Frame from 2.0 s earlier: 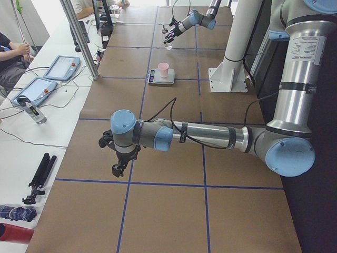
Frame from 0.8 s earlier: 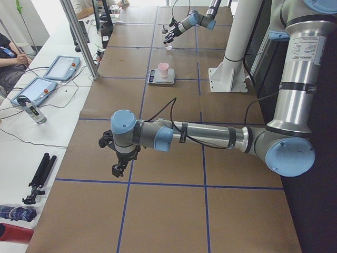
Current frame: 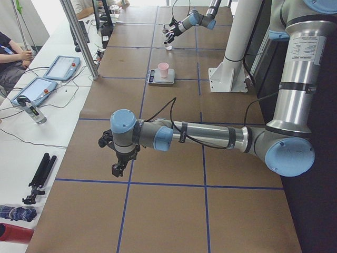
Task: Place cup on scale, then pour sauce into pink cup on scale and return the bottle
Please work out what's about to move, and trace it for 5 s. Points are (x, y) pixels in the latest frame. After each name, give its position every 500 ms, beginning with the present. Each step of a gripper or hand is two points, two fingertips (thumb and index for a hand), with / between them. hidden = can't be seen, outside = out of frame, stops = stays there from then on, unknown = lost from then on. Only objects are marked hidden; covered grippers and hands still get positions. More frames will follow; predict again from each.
human hand on the left: (30, 52)/(32, 54) (29, 56)/(31, 58) (28, 60)/(30, 62) (27, 64)/(29, 66) (27, 65)/(28, 67) stops
human hand on the right: (28, 62)/(29, 64) (30, 59)/(31, 62) (32, 57)/(33, 59) (33, 54)/(35, 57) (35, 53)/(36, 55) stops
robot's left gripper: (121, 175)/(134, 160) (121, 174)/(134, 160) (121, 175)/(134, 160) (121, 175)/(134, 160) (121, 175)/(134, 160) (122, 175)/(134, 160) (122, 175)/(134, 160) (122, 176)/(134, 161) (124, 179)/(136, 164) (129, 185)/(140, 169) (137, 191)/(147, 174)
robot's right gripper: (165, 43)/(166, 37) (166, 41)/(167, 35) (169, 42)/(170, 36) (176, 40)/(176, 33) (181, 28)/(181, 23) (178, 11)/(177, 7) (175, 6)/(173, 1) (177, 0)/outside outside (172, 1)/outside (170, 1)/outside

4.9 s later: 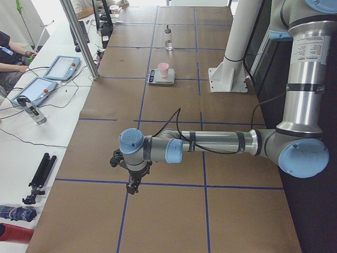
robot's left gripper: (136, 191)/(146, 174) (139, 191)/(149, 174) (140, 192)/(149, 174) (144, 189)/(149, 170) (145, 188)/(150, 170) (144, 187)/(149, 168) (142, 187)/(147, 168) (138, 187)/(143, 167) (137, 190)/(140, 170) (138, 192)/(141, 172) (139, 192)/(142, 172)

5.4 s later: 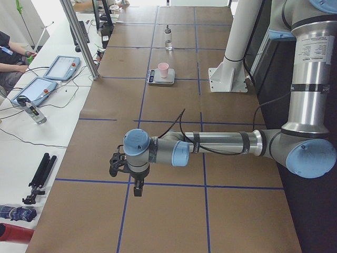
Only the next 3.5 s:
robot's left gripper: (140, 192)/(142, 173) (140, 192)/(143, 173) (142, 194)/(145, 174) (146, 196)/(148, 176) stops

